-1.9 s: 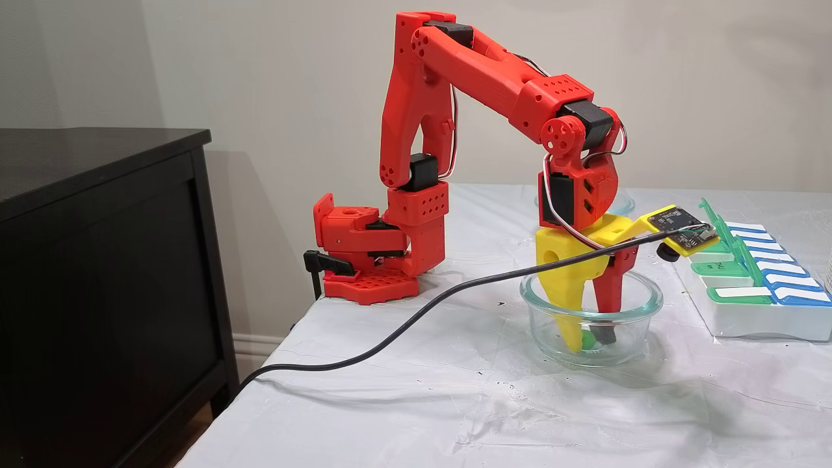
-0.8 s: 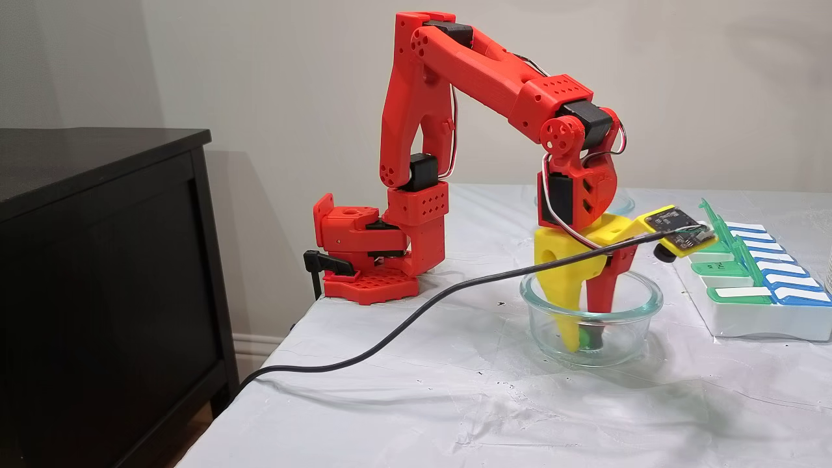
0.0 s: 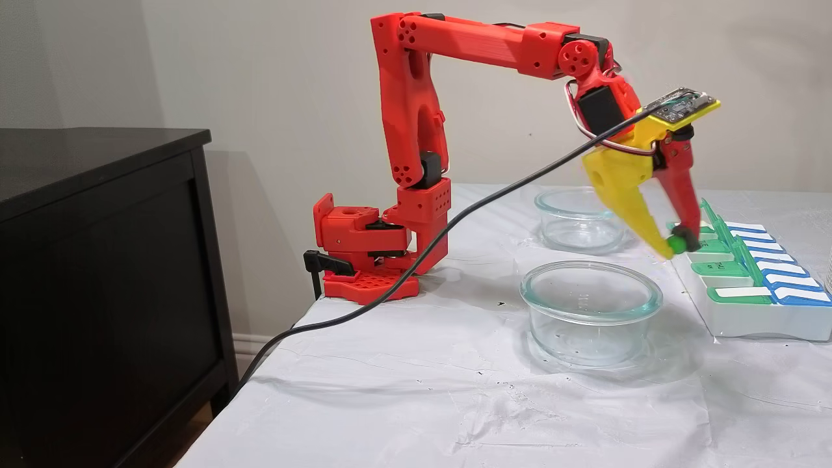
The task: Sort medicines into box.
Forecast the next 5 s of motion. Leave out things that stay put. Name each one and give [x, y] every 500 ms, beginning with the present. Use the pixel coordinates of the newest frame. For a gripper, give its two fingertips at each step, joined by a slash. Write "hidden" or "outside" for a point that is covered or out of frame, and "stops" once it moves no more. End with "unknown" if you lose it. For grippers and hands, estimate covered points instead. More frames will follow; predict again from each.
small green pill: [676, 244] [711, 266] [726, 262] [741, 258] [755, 254] hidden hidden hidden hidden hidden hidden
green Friday pillbox lid: [749, 260] [749, 260] [756, 260] [764, 260] [771, 260] [764, 260] [757, 260] [751, 260] stops
yellow and red gripper: [670, 257]/[693, 250] [705, 281]/[728, 272] [713, 280]/[743, 265] [721, 278]/[757, 258] [729, 277]/[772, 251] [721, 280]/[756, 261] [713, 283]/[739, 271] [709, 265]/[721, 258] [718, 182]/[727, 176] [725, 174]/[734, 168] [715, 201]/[723, 195]

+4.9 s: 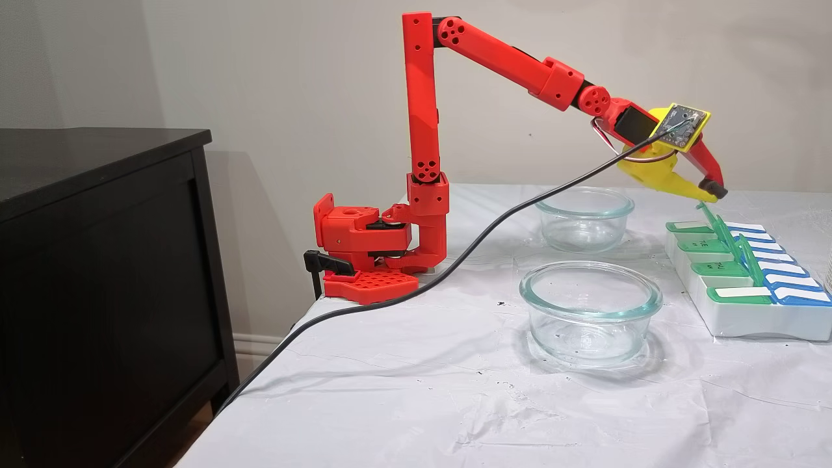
green Monday pillbox lid: [709, 218] [704, 224] [700, 229] [695, 234] stops
green Wednesday pillbox lid: [728, 238] [728, 238] [728, 238] [728, 238] [728, 238] [725, 241] [712, 254] stops
yellow and red gripper: [715, 202]/[723, 195] [715, 200]/[723, 194] [714, 198]/[723, 192] [714, 196]/[723, 191] [728, 205]/[737, 199] [735, 218]/[744, 212] [712, 245]/[721, 239] [704, 256]/[714, 250] [711, 247]/[721, 242] [747, 209]/[758, 204] [751, 230]/[762, 224]

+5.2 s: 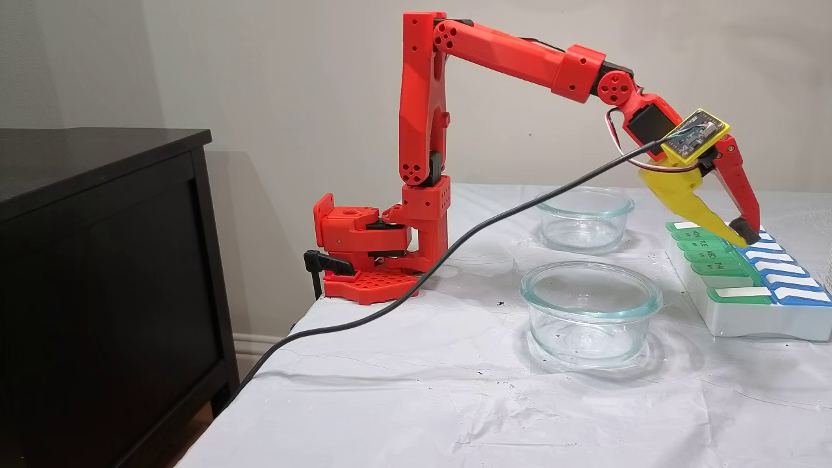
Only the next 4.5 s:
green Friday pillbox lid: [744, 263] [728, 278] stops
yellow and red gripper: [745, 246]/[755, 241] [720, 274]/[731, 269] [722, 276]/[733, 270] [724, 278]/[734, 272] [676, 257]/[686, 252] [628, 237]/[637, 231] [526, 254]/[536, 250] [508, 274]/[517, 270] stops

